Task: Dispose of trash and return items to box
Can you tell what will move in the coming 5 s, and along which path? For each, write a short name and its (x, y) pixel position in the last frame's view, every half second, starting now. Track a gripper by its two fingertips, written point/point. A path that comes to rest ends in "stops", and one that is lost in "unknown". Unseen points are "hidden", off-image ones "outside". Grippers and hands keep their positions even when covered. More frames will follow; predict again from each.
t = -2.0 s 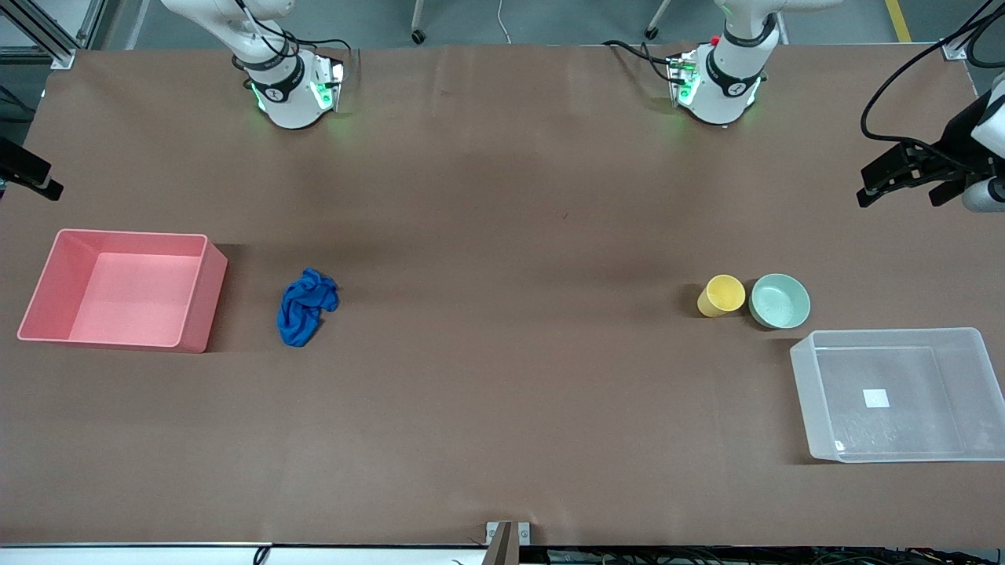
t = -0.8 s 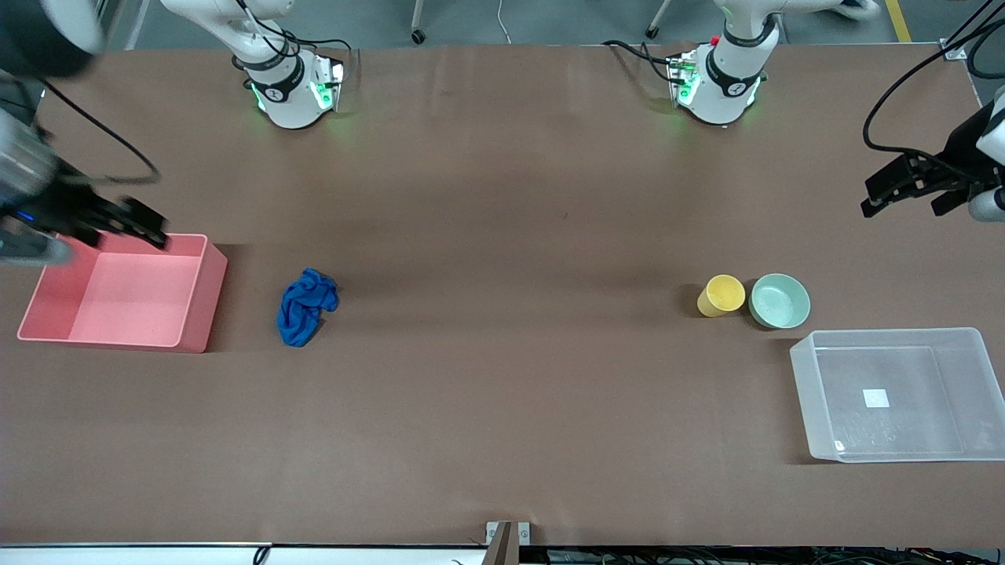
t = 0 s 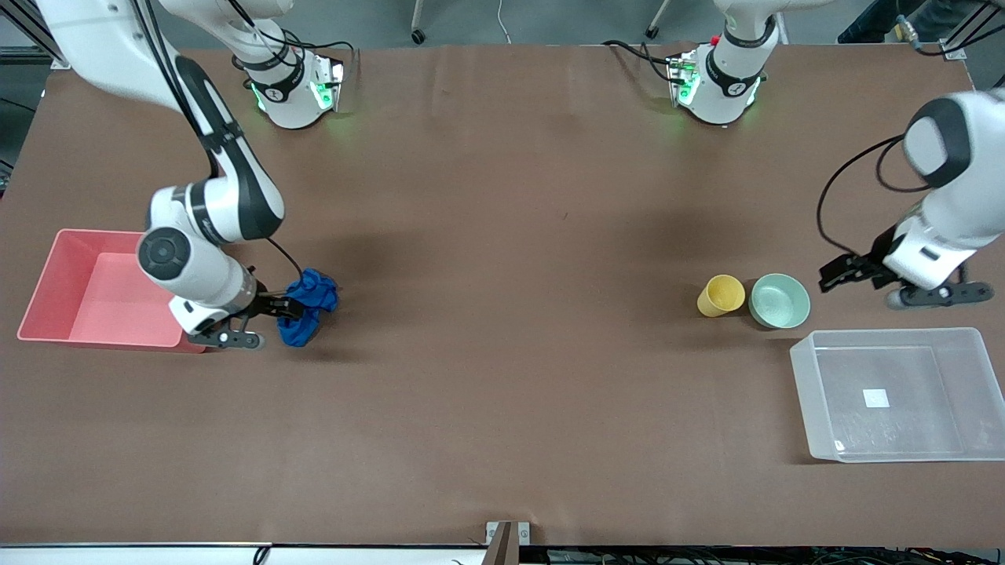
blue cloth: (308, 306) (308, 306) (306, 306) (268, 303) (153, 285) (110, 285) (160, 299) stops
mint green bowl: (779, 301) (779, 301) (779, 301) (778, 301) (783, 302) (832, 318) (871, 378) (865, 389) (859, 400) stops
robot's left gripper: (824, 288)/(872, 285) (796, 310)/(837, 306) (785, 309)/(822, 305) (782, 300)/(801, 298) (802, 303)/(803, 302) (865, 320)/(868, 320) (898, 387)/(900, 387) (909, 398)/(911, 398) (883, 403)/(885, 403) (878, 408)/(896, 407) (911, 383)/(957, 384)
robot's right gripper: (253, 313)/(296, 316) (275, 321)/(311, 324) (294, 320)/(301, 321) (259, 308)/(264, 308) (115, 291)/(121, 291) (97, 294)/(102, 293) (128, 297)/(149, 294) (86, 283)/(137, 286) (18, 213)/(80, 225) outside/(45, 190) outside/(50, 193)

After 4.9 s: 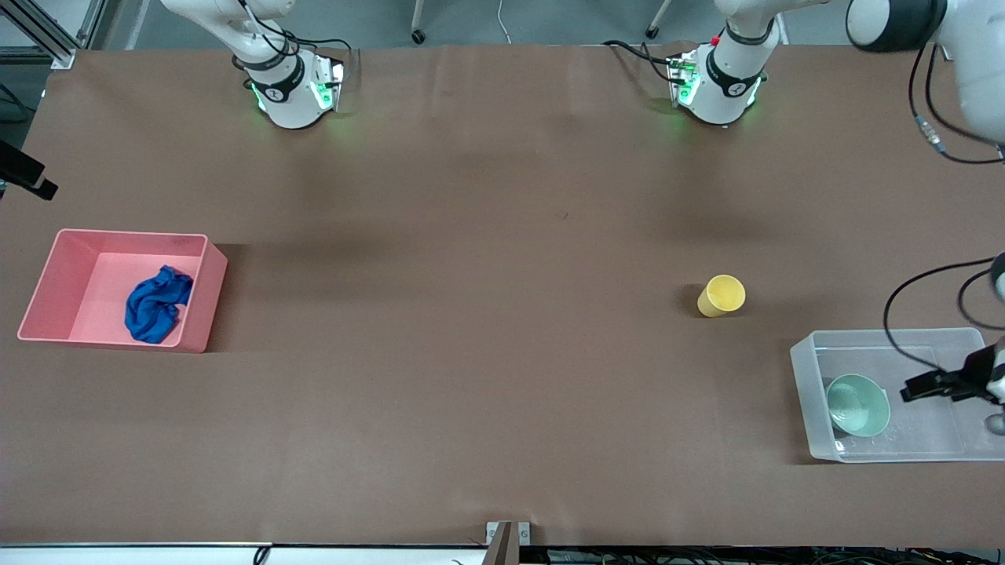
yellow cup: (721, 295) (721, 295) (721, 295) (721, 295) (721, 295) (721, 295) (722, 291) (734, 303) (815, 337) (895, 372) (891, 391)
robot's left gripper: (903, 398)/(945, 398) (882, 341)/(930, 346) (824, 264)/(870, 270) (781, 264)/(822, 268) (747, 275)/(783, 277) (725, 288)/(757, 291) (732, 294)/(738, 294) (746, 307)/(748, 308) (846, 335)/(849, 336) (914, 379)/(917, 380) (908, 399)/(910, 400)

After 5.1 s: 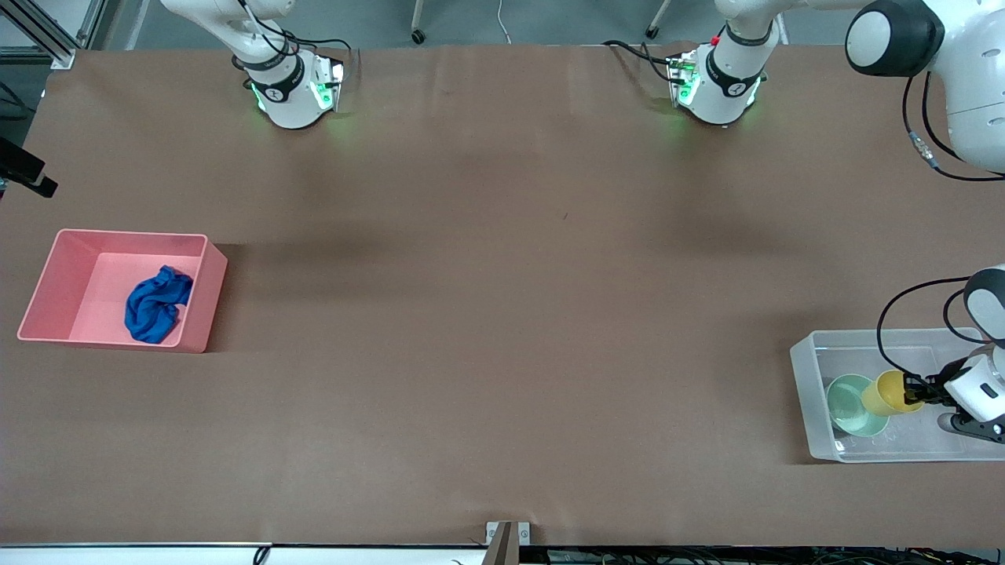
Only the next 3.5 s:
yellow cup: (890, 394) (878, 394) (867, 395) stops
robot's left gripper: (907, 400)/(909, 400) (894, 400)/(896, 400) (883, 401)/(911, 407) (899, 384)/(952, 395) (889, 340)/(945, 350) (845, 275)/(904, 285) (830, 233)/(888, 242) (836, 235)/(896, 244)

